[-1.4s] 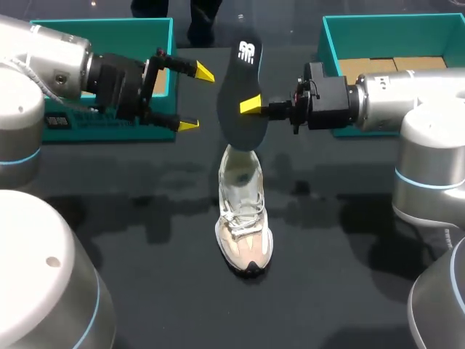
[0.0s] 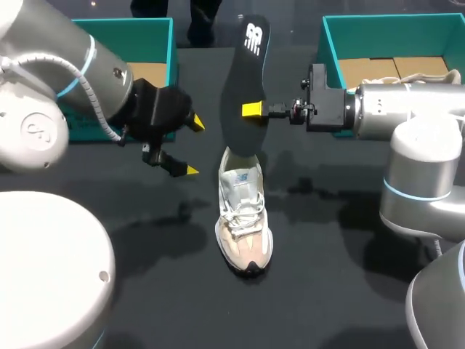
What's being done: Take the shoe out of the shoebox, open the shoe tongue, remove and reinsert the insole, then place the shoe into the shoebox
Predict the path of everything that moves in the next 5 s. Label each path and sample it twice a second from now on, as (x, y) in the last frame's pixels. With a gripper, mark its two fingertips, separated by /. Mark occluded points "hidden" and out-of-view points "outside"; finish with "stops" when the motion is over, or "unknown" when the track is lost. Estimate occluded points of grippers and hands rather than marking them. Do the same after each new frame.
black insole with white logo: (244, 89) (244, 85) (242, 82) (238, 87) (235, 92) (239, 96) (241, 101) (242, 107) (242, 116) (242, 124) (241, 130)
robot's left gripper: (199, 133)/(194, 172) (207, 140)/(207, 177) (203, 146)/(205, 180) (200, 149)/(201, 183) (204, 154)/(204, 188) (206, 157)/(206, 190) (209, 158)/(207, 191) (209, 159)/(206, 193) stops
robot's right gripper: (242, 111)/(242, 112) (243, 111)/(243, 111) (238, 109)/(238, 109) (234, 111)/(234, 111) (232, 118)/(232, 117) (236, 120)/(236, 120) (238, 133)/(238, 132) (240, 131)/(240, 131) (238, 139)/(238, 138) (240, 147)/(240, 146) (236, 155)/(236, 155)

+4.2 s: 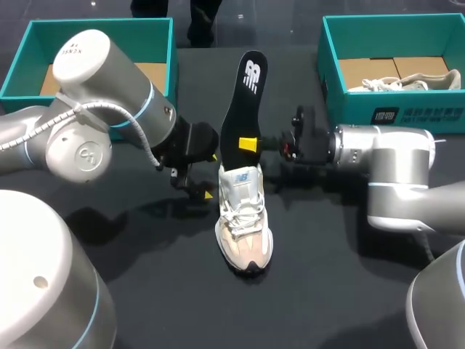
black insole with white logo: (242, 120) (242, 127) (240, 133) (239, 138) (239, 141) (240, 145) (240, 146) (239, 146) (239, 147) (240, 156) (242, 168)
robot's right gripper: (239, 143)/(239, 142) (239, 150)/(239, 149) (236, 157)/(236, 157) (237, 164)/(237, 163) (237, 173)/(237, 172) (235, 172)/(235, 169) (234, 167)/(234, 163) (234, 160)/(233, 156) (231, 151)/(230, 146) (231, 157)/(231, 156) (232, 170)/(232, 170)

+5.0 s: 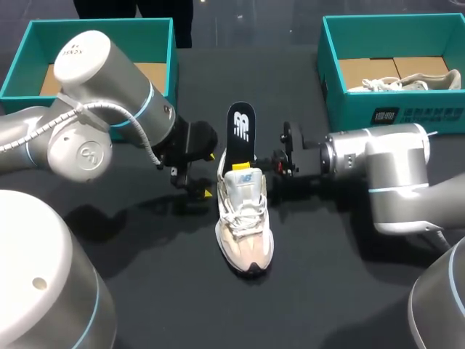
black insole with white logo: (242, 168) (242, 171) (241, 174) (242, 181) (242, 185) (242, 190) (243, 198) (243, 200) (243, 203) stops
robot's right gripper: (232, 170)/(232, 170) (231, 159)/(231, 156) (232, 153)/(232, 152) (231, 170)/(230, 170) (229, 166)/(228, 161) (228, 155)/(228, 155) (228, 170)/(228, 170) (226, 163)/(226, 159) (227, 155)/(227, 154) (228, 173)/(228, 172) (221, 163)/(221, 159)

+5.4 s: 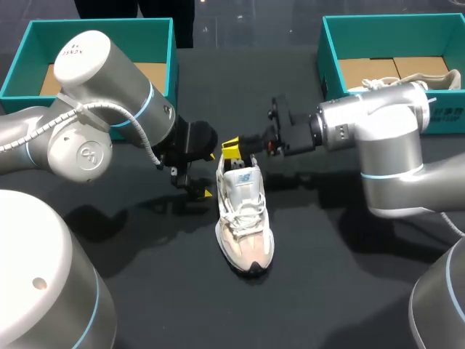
robot's left gripper: (210, 163)/(208, 195) (211, 162)/(208, 195) (190, 154)/(181, 187) (154, 137)/(136, 170) (114, 113)/(90, 143) (111, 109)/(86, 139) stops
robot's right gripper: (222, 154)/(223, 150) (233, 144)/(234, 140) (251, 132)/(253, 129) (261, 127)/(265, 125) (258, 128)/(259, 128) (244, 133)/(244, 133) (234, 146)/(234, 146) (224, 157)/(224, 157) (234, 158)/(234, 158) (229, 164)/(230, 164) (232, 174)/(232, 174)

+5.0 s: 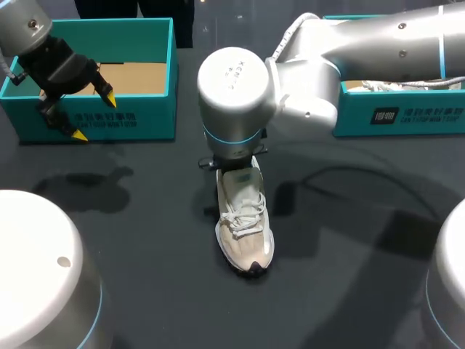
robot's right gripper: (232, 174)/(232, 174) (241, 168)/(241, 168) (240, 175)/(240, 175) (242, 172)/(242, 172) (236, 183)/(236, 183) (241, 173)/(242, 172) (240, 184)/(240, 184) (240, 178)/(240, 178) (243, 178)/(249, 176) (232, 184)/(253, 177) (225, 187)/(261, 174)

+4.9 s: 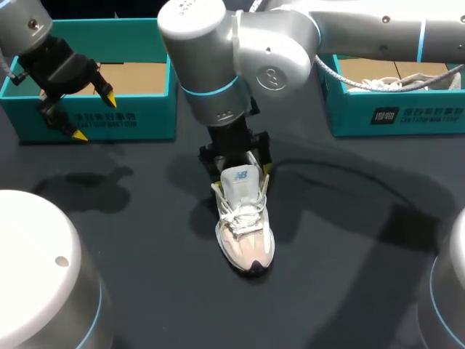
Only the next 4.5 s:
robot's right gripper: (225, 186)/(261, 173) (226, 192)/(263, 181) (226, 193)/(264, 182) (224, 191)/(261, 179) (222, 189)/(259, 177) (225, 191)/(264, 180) (223, 195)/(263, 184) (226, 208)/(268, 199) (236, 216)/(266, 211) (233, 208)/(249, 205)

